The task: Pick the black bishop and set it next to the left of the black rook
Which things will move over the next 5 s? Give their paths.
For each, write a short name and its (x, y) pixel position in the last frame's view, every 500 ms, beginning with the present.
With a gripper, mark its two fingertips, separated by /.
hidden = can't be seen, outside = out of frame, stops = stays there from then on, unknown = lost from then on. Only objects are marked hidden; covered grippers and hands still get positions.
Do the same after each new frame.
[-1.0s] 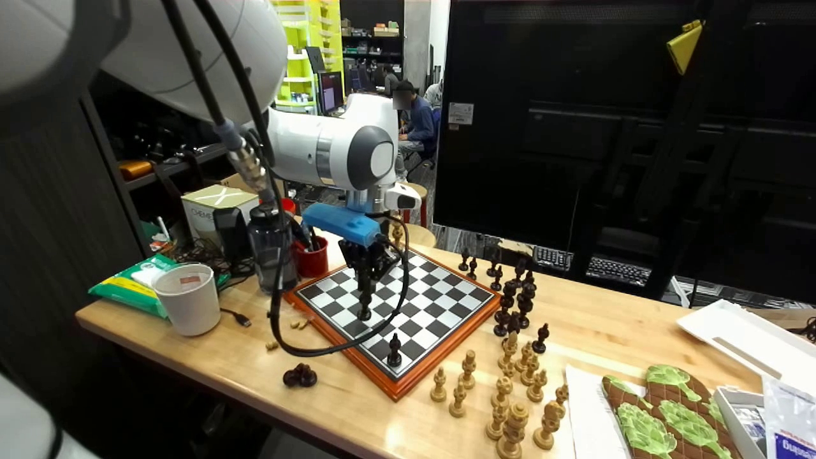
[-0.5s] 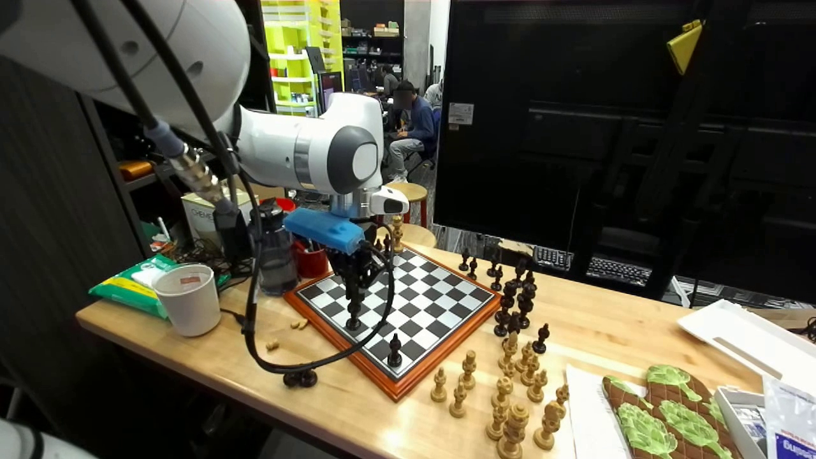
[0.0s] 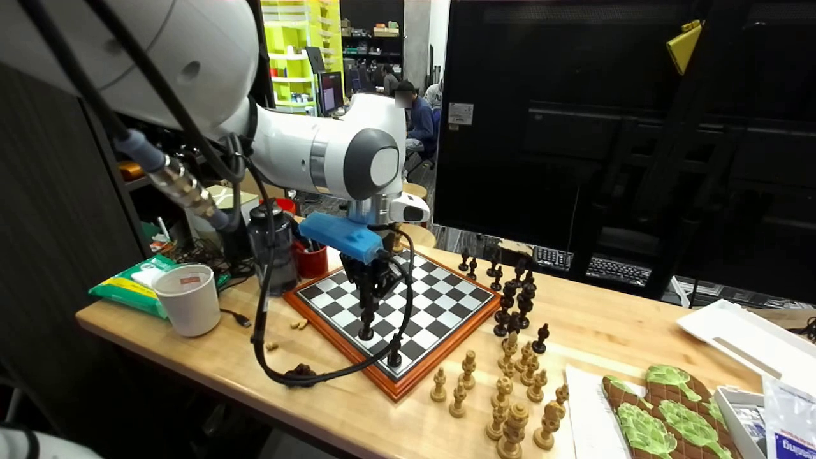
black bishop chess piece: (367, 320) (367, 328) (367, 335) (374, 337) (380, 335) stops
gripper: (373, 312)/(366, 308) (373, 322)/(365, 318) (374, 326)/(366, 323) (381, 327)/(373, 324) (385, 325)/(377, 323) (390, 325)/(373, 321) (400, 324)/(363, 313) (395, 300)/(353, 289) (410, 296)/(368, 280) (403, 308)/(363, 289) (394, 310)/(356, 291)

